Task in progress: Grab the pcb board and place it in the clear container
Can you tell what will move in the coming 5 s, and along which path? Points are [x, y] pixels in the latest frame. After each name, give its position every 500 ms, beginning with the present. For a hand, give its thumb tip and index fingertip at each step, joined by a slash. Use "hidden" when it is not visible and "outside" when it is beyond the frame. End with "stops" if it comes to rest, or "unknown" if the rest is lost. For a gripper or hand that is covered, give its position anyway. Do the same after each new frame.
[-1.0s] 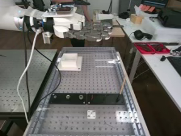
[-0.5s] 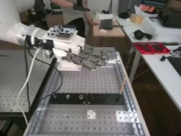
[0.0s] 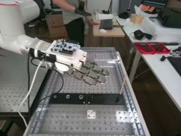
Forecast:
five-fingered robot hand: [96, 64]/[108, 74] [97, 77]/[111, 87] [100, 81]/[117, 93] [103, 83]/[119, 95] [103, 86]/[119, 99] [103, 88]/[117, 100] [102, 90]/[116, 102] [102, 92]/[116, 104] [102, 93]/[115, 104] [102, 92]/[116, 104] [102, 82]/[116, 92]
human hand in black glove on the left: [86, 12]/[91, 15] [88, 17]/[93, 19] [90, 20]/[94, 23] [90, 21]/[95, 24] [91, 23]/[95, 25] [91, 23]/[95, 26] [90, 24]/[95, 27] [90, 25]/[94, 28] [90, 25]/[94, 28] [90, 24]/[94, 27] [90, 16]/[95, 17]

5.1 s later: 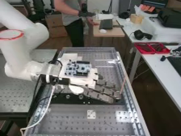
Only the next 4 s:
five-fingered robot hand: [102, 78]/[116, 88] [104, 45]/[116, 49] [107, 42]/[117, 44] [110, 50]/[119, 52] [110, 53]/[118, 56] [108, 41]/[119, 43] [100, 17]/[116, 20] [96, 16]/[115, 19] [92, 15]/[113, 18]
human hand in black glove on the left: [90, 13]/[96, 14] [91, 9]/[96, 10] [93, 11]/[97, 13] [94, 15]/[98, 17] [93, 14]/[98, 15] [92, 5]/[97, 6] outside outside outside
bare human hand on the right: [93, 25]/[99, 24] [93, 25]/[99, 24] [93, 25]/[99, 24] [93, 25]/[99, 24] [95, 24]/[101, 23] [100, 24]/[105, 22] outside outside outside

